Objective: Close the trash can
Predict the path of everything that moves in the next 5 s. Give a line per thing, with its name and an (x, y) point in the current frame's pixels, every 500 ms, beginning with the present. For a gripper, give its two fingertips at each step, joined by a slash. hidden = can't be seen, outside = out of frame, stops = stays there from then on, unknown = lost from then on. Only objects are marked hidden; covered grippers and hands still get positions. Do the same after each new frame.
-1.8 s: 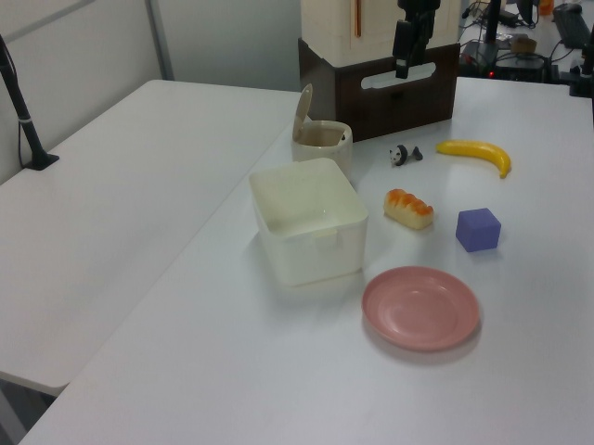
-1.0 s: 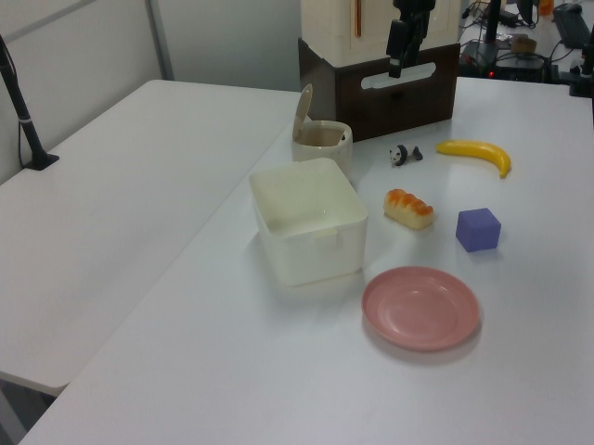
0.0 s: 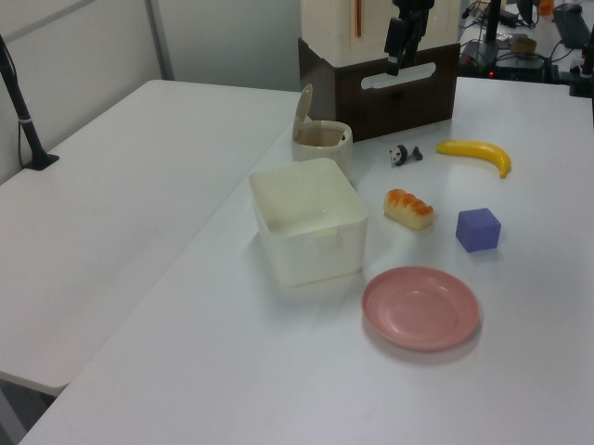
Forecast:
gripper: (408, 63)/(392, 75) (407, 63)/(392, 76) (408, 63)/(393, 77) (395, 70)/(385, 82) (353, 73)/(352, 73) (325, 58)/(324, 58) (299, 63)/(298, 63) (296, 70)/(296, 70) (301, 91)/(301, 91) (314, 110)/(314, 110) (326, 118)/(325, 119)

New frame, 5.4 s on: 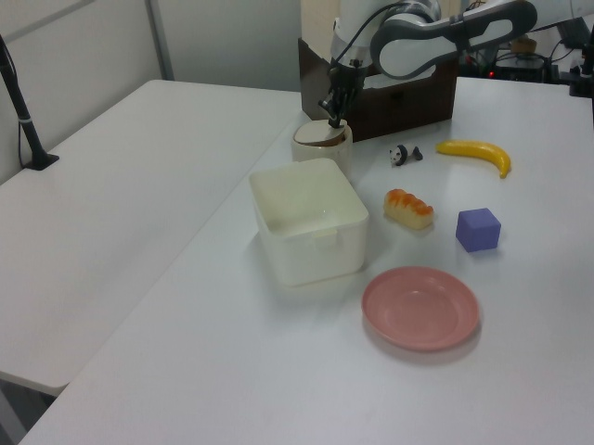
gripper: (334, 125)/(333, 125) (337, 129)/(336, 129) (339, 134)/(339, 134) (338, 131)/(338, 131) (327, 70)/(327, 71) (380, 70)/(379, 70) (400, 78)/(393, 82) (406, 69)/(387, 79) (404, 65)/(385, 76) (401, 60)/(382, 70) (394, 63)/(378, 74)

